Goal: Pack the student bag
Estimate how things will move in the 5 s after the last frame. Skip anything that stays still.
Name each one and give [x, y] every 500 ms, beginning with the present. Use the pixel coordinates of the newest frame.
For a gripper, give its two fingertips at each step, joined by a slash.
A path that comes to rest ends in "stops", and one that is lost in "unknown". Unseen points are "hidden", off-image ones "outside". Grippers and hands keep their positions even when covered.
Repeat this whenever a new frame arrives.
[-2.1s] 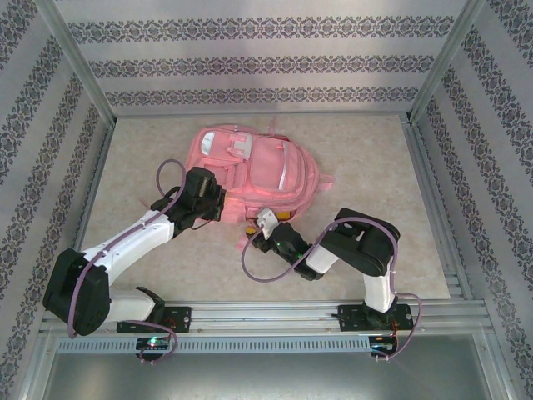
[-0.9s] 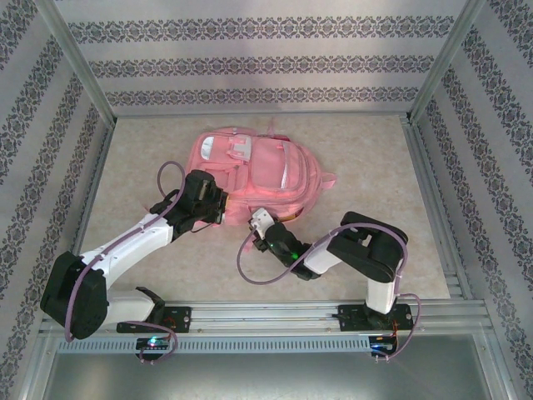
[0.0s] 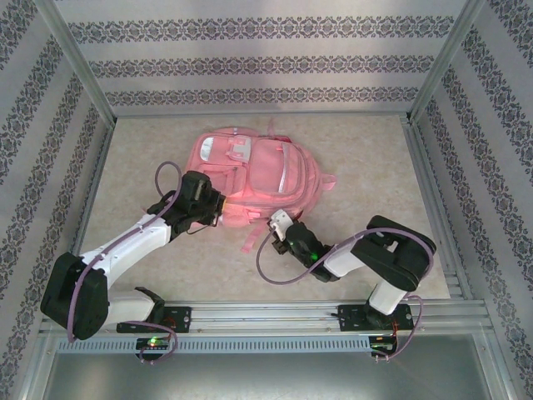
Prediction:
pink backpack: [252, 177] [247, 175] [248, 174] [253, 173] [262, 172] stops
robot's left gripper: [223, 201]/[224, 201] [213, 198]/[213, 198] [201, 197]/[202, 197] [212, 171]/[223, 162] [229, 210]/[239, 200] [236, 212]/[243, 204] [240, 211]/[244, 208] [242, 208]/[242, 208] [239, 207]/[239, 207] [234, 218]/[243, 209] [245, 222]/[252, 216]
robot's right gripper: [274, 224]/[275, 223] [291, 222]/[291, 222] [296, 224]/[297, 224] [270, 236]/[271, 236] [263, 237]/[264, 236] [263, 236]/[264, 236] [264, 236]/[265, 236] [273, 239]/[274, 239] [283, 239]/[284, 238] [279, 241]/[280, 241] [277, 240]/[278, 240]

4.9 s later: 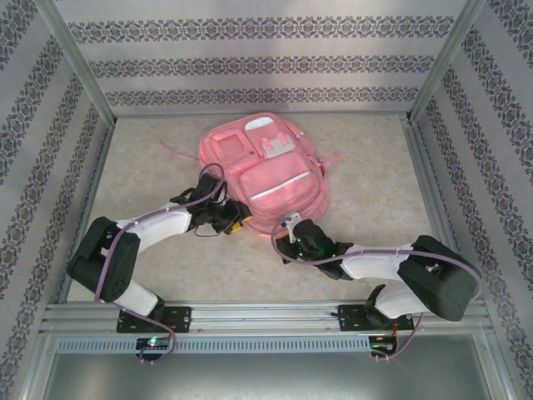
robot's left gripper: [243, 225]/[251, 217] [249, 216]/[249, 216] [235, 211]/[235, 211] [233, 213]/[233, 213] [231, 212]/[231, 212] [231, 212]/[231, 212] [231, 212]/[231, 211] [233, 211]/[234, 211] [237, 210]/[237, 210] [241, 209]/[241, 209] [254, 209]/[254, 209]
robot's right gripper: [277, 240]/[278, 240] [278, 240]/[279, 240] [275, 236]/[275, 236] [269, 239]/[269, 239] [264, 239]/[267, 237] [266, 240]/[266, 239] [279, 245]/[280, 245] [270, 248]/[278, 241] [267, 241]/[277, 234] [272, 235]/[276, 232] [276, 235]/[285, 228]

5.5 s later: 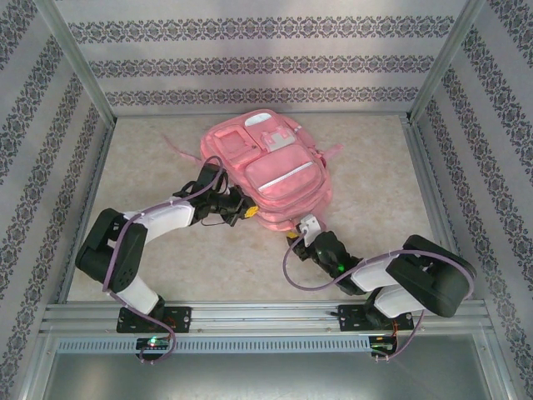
pink backpack: [268, 169] [268, 168] [266, 166] [264, 165] [262, 163] [258, 162] [257, 168] [257, 168] [257, 168] [257, 168] [250, 170]
robot's left gripper: [258, 209]/[258, 209] [259, 208]/[259, 208] [260, 208]/[260, 208] [257, 205]/[257, 205] [242, 200]/[242, 200] [225, 194]/[231, 189] [225, 209]/[234, 200] [231, 212]/[239, 204] [235, 207]/[235, 207] [230, 207]/[230, 207] [204, 205]/[205, 204]
robot's right gripper: [290, 232]/[300, 226] [292, 226]/[301, 221] [292, 219]/[301, 215] [291, 213]/[292, 213] [296, 218]/[296, 217] [273, 224]/[274, 224] [254, 227]/[255, 227] [256, 228]/[256, 228] [264, 227]/[265, 227] [277, 226]/[277, 226] [250, 228]/[250, 228]

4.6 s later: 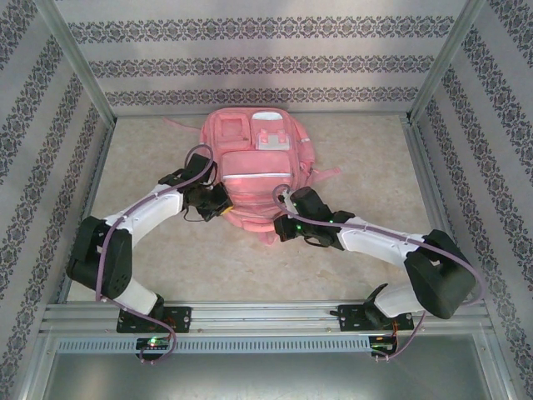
pink backpack: [257, 168] [249, 170] [250, 170] [250, 170] [251, 170] [251, 170] [248, 170] [242, 171] stops
robot's left gripper: [229, 207]/[230, 207] [197, 203]/[202, 199] [211, 218]/[220, 210] [217, 215]/[219, 213] [221, 214]/[221, 214] [220, 213]/[221, 213] [217, 212]/[217, 211] [200, 210]/[200, 210] [202, 210]/[208, 201] [210, 225]/[216, 215] [213, 226]/[219, 216]
robot's right gripper: [277, 225]/[277, 225] [244, 225]/[244, 224] [242, 224]/[243, 223] [245, 225]/[245, 225] [254, 228]/[254, 228] [261, 225]/[262, 225] [269, 225]/[269, 225] [255, 226]/[255, 226] [243, 230]/[243, 230] stops

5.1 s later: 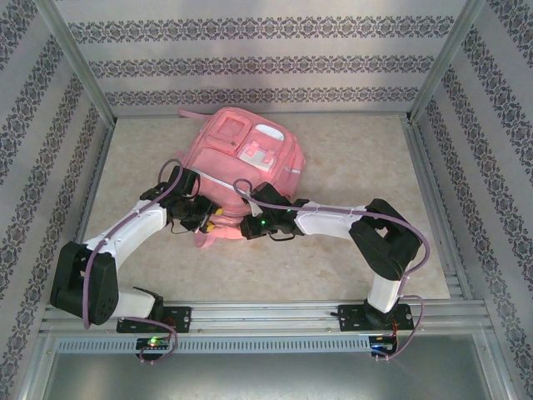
robot's left gripper: [214, 224]/[220, 214] [216, 222]/[219, 217] [214, 220]/[216, 216] [208, 221]/[214, 212] [208, 221]/[215, 211] [209, 220]/[215, 212] [212, 209]/[213, 209] [209, 205]/[209, 205] [193, 204]/[193, 204] [199, 221]/[209, 210] [212, 222]/[221, 210]
robot's right gripper: [243, 230]/[244, 230] [244, 230]/[245, 230] [250, 229]/[250, 229] [258, 232]/[259, 231] [255, 232]/[256, 232] [255, 232]/[256, 232] [262, 227]/[262, 226] [272, 222]/[272, 222] [258, 229]/[259, 229] [245, 232]/[245, 232] [244, 232]/[245, 232]

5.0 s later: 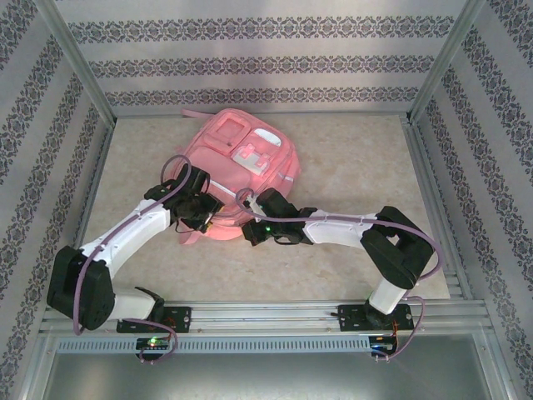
pink backpack: [235, 173] [235, 173] [235, 173] [239, 173] [245, 173] [248, 173] [255, 174] [261, 175] stops
robot's left gripper: [212, 222]/[221, 210] [217, 220]/[217, 220] [217, 220]/[217, 220] [225, 216]/[225, 216] [242, 216]/[242, 216] [248, 216]/[248, 216] [288, 224]/[303, 216] [215, 173]/[242, 169] [154, 207]/[183, 207] [150, 188]/[179, 186] [147, 197]/[176, 194]
robot's right gripper: [244, 232]/[245, 232] [246, 233]/[246, 232] [267, 226]/[267, 225] [278, 217]/[278, 217] [286, 217]/[294, 217] [309, 211]/[322, 212] [323, 208]/[340, 210] [323, 177]/[353, 178] [340, 185]/[370, 182] [350, 193]/[377, 195] [352, 184]/[380, 187]

